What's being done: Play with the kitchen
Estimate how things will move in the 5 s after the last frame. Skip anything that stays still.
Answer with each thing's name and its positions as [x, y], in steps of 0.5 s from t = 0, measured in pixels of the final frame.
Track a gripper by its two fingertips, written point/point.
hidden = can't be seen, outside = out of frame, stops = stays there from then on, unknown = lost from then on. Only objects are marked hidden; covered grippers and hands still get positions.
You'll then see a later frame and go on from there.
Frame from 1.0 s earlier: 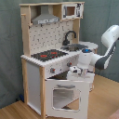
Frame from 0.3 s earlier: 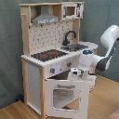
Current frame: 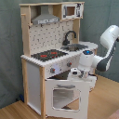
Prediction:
white oven door with window and gray handle: [67, 99] [67, 101] [67, 102] [66, 102] [66, 104] [65, 105] [65, 106] stops
gripper: [79, 89]/[79, 89] [80, 92]/[80, 92] [82, 95]/[82, 95] [82, 96]/[82, 96] [81, 97]/[81, 97] [80, 100]/[80, 100] [82, 100]/[82, 100] [81, 98]/[87, 100] [80, 95]/[92, 100] [81, 90]/[92, 95] [82, 86]/[93, 91]

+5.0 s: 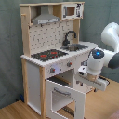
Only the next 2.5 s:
gripper: [82, 86]/[93, 91] [83, 81]/[94, 86] [81, 75]/[92, 81] [79, 70]/[90, 78] [78, 68]/[88, 76] [77, 67]/[86, 75]

